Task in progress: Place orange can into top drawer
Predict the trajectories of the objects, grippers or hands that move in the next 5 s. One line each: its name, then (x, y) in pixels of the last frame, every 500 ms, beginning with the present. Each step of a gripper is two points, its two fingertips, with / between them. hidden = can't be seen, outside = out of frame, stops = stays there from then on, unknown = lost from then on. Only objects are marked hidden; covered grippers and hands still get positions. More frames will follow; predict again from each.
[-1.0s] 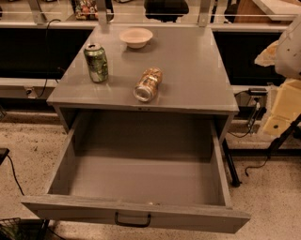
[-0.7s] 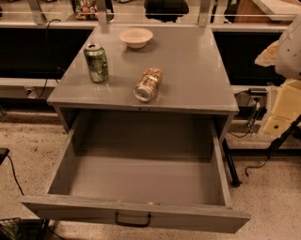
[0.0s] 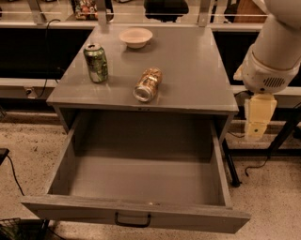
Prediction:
orange can: (149, 84) (149, 84) (149, 84) (149, 84) (149, 84) (154, 86) (166, 93) (172, 99) (176, 99) (113, 104) (119, 146)
robot gripper: (234, 78)/(252, 140) (231, 75)/(251, 139) (220, 66)/(248, 129) (197, 58)/(237, 114) (164, 64)/(219, 102) (140, 84)/(198, 111) (125, 83)/(185, 105) (120, 73)/(180, 96) (126, 73)/(186, 97) (142, 86)/(170, 99) (159, 93)/(170, 98)

